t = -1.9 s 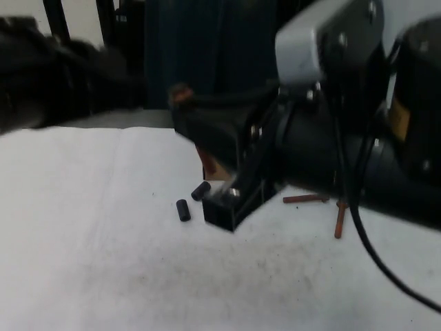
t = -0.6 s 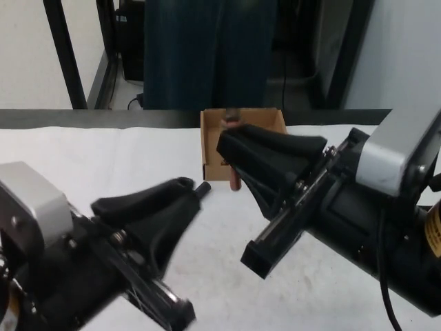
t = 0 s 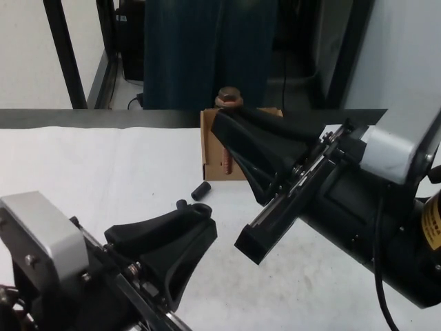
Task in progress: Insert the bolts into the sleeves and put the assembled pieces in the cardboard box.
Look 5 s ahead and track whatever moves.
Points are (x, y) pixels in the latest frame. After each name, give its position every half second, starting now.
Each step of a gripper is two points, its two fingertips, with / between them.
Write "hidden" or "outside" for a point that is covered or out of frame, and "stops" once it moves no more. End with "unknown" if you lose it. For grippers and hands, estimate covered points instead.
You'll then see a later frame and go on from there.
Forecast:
rusty bolt: (228, 131) (205, 153) (205, 153) (206, 154) (205, 154) (203, 157) (201, 161) (200, 164) (198, 172) (191, 190) (165, 181)
black sleeve: (201, 216) (194, 204) (196, 200) (203, 204) (203, 202) (203, 199) (200, 195) (195, 192) (194, 193) (190, 193) (166, 177)
robot's left gripper: (189, 216)/(206, 228) (184, 205)/(202, 215) (189, 199)/(207, 209) (194, 202)/(212, 213) (201, 204)/(218, 215) (202, 205)/(219, 217) (190, 192)/(209, 203) (185, 187)/(204, 199) (184, 189)/(203, 200) (180, 189)/(199, 200) (165, 182)/(184, 191)
robot's right gripper: (223, 120)/(232, 114) (200, 139)/(209, 133) (199, 140)/(208, 135) (199, 141)/(208, 134) (200, 139)/(208, 133) (200, 139)/(208, 133) (197, 149)/(205, 143) (197, 152)/(205, 148) (194, 168)/(201, 164) (159, 204)/(214, 162) (187, 173)/(252, 135)

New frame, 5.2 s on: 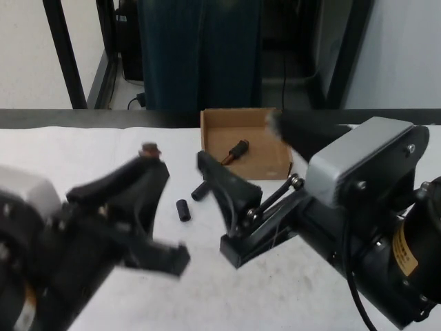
rusty bolt: (150, 170) (198, 116) hidden hidden hidden hidden hidden hidden hidden hidden hidden
black sleeve: (150, 165) (199, 114) hidden hidden hidden hidden hidden hidden hidden hidden hidden
black sleeve: (183, 210) (183, 210) (183, 210) (183, 210) (183, 210) (183, 210) (183, 210) (183, 210) (183, 210) (183, 210) (172, 217)
robot's left gripper: (142, 167)/(161, 172) (200, 113)/(218, 115) (204, 87)/(221, 87) (231, 110)/(246, 114) (197, 187)/(211, 194) (184, 173)/(197, 181) (194, 166)/(217, 179) (196, 183)/(216, 198) (191, 179)/(210, 195) (197, 187)/(206, 194) (193, 206)/(203, 211)
robot's right gripper: (214, 157)/(286, 119) (258, 139)/(338, 107) (408, 96)/outside (369, 162)/(434, 138) (314, 149)/(369, 140) (322, 184)/(376, 171) (315, 195)/(365, 188) (319, 190)/(371, 183) (319, 190)/(371, 183) (325, 188)/(378, 177) (318, 174)/(369, 188)

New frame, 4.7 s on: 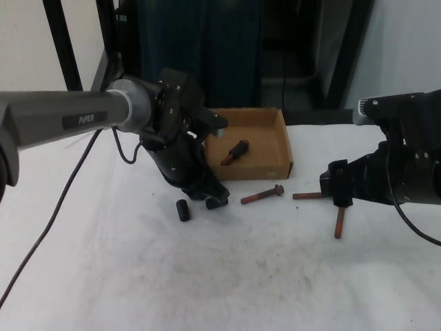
black sleeve: (183, 210) (164, 222) (156, 227) (156, 227) (156, 227) (156, 227) (156, 227) (156, 227) (156, 227) (156, 227) hidden
rusty bolt: (340, 218) (340, 218) (340, 218) (340, 218) (341, 217) (343, 216) (345, 215) (353, 166) (363, 105) (373, 43) (357, 96)
robot's left gripper: (197, 193)/(207, 199) (202, 179)/(214, 183) (237, 131)/(251, 135) (246, 135)/(260, 139) (246, 135)/(260, 139) (246, 135)/(260, 139) (246, 135)/(260, 139) (246, 135)/(260, 139) (248, 118)/(262, 124) (246, 83)/(262, 93) (170, 89)/(188, 99)
robot's right gripper: (327, 186)/(380, 176) (315, 175)/(365, 191) (306, 217)/(355, 230) (311, 207)/(360, 216) (321, 205)/(349, 210) (330, 214)/(343, 217) (345, 210)/(358, 214) (344, 208)/(352, 210) (339, 100)/(347, 101) (375, 23)/(384, 25) (418, 12)/(425, 16)

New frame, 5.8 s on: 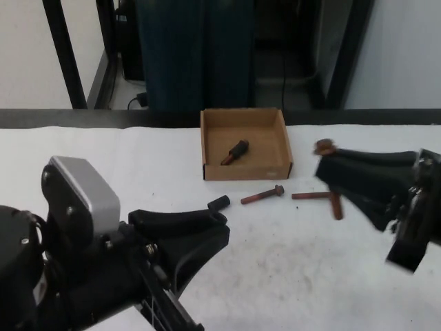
black sleeve: (218, 223) (209, 214) (199, 199) (190, 186) (175, 197) (159, 214) (145, 226) (145, 220) (145, 218) (143, 217) (139, 213)
rusty bolt: (331, 179) (228, 152) (201, 119) (188, 118) (217, 177) (254, 253) (284, 314) stops
robot's left gripper: (207, 220)/(222, 235) (201, 212)/(215, 228) (189, 192)/(205, 207) (181, 183)/(197, 196) (148, 190)/(164, 202) (130, 207)/(143, 211) (135, 231)/(147, 232) (135, 222)/(148, 224) (135, 222)/(148, 223) (135, 220)/(148, 222) (131, 214)/(143, 216)
robot's right gripper: (328, 158)/(332, 154) (214, 134)/(221, 125) (193, 103)/(203, 95) (178, 101)/(189, 94) (200, 156)/(209, 150) (236, 256)/(243, 252) (280, 314)/(287, 311) (270, 313)/(289, 306) (279, 325)/(299, 313) (270, 319)/(288, 307) (275, 318)/(289, 309)

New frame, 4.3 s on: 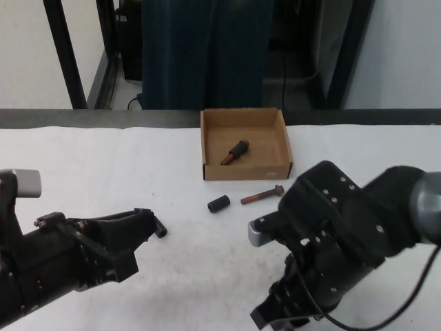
black sleeve: (145, 218) (140, 214) (136, 210) (133, 208) (133, 208) (133, 209) (133, 211) (151, 209) (136, 187) hidden (146, 177)
rusty bolt: (283, 317) (283, 316) (283, 316) (283, 315) (284, 317) (281, 304) (246, 245) (166, 108) (141, 80) (142, 110) (151, 132)
robot's left gripper: (135, 221)/(148, 222) (135, 217)/(148, 219) (124, 211)/(136, 212) (124, 211)/(136, 212) (124, 211)/(136, 212) (124, 211)/(136, 212) (123, 215)/(136, 217) (146, 211)/(162, 218) (128, 182)/(144, 187) (138, 180)/(153, 186) (142, 176)/(157, 183)
robot's right gripper: (275, 326)/(293, 314) (275, 318)/(289, 309) (276, 318)/(289, 309) (271, 322)/(290, 308) (272, 327)/(291, 312) (287, 328)/(293, 323) (221, 207)/(227, 203) (144, 72)/(154, 66) (139, 74)/(150, 68) (118, 94)/(130, 89) (146, 124)/(157, 118)

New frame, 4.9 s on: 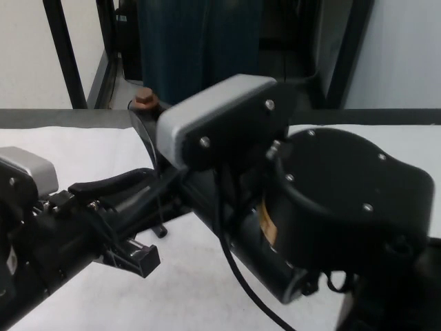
black sleeve: (145, 178) (149, 175) (150, 173) hidden hidden hidden hidden hidden (150, 168) stops
rusty bolt: (152, 132) (150, 132) (150, 136) (146, 142) (141, 148) (134, 150) (124, 132) (136, 127) (153, 116) (156, 126) (162, 138)
robot's left gripper: (140, 180)/(155, 186) (148, 176)/(162, 184) (148, 173)/(162, 182) (147, 167)/(161, 177) (145, 168)/(160, 178) (145, 167)/(160, 178) (147, 169)/(161, 180) stops
robot's right gripper: (140, 116)/(152, 110) (139, 122)/(151, 116) (138, 116)/(150, 110) (138, 120)/(150, 114) (129, 135)/(142, 129) (117, 124)/(129, 117) (112, 116)/(124, 108) (124, 114)/(136, 105) (141, 100)/(154, 94) (144, 118)/(156, 114) (145, 131)/(157, 128)

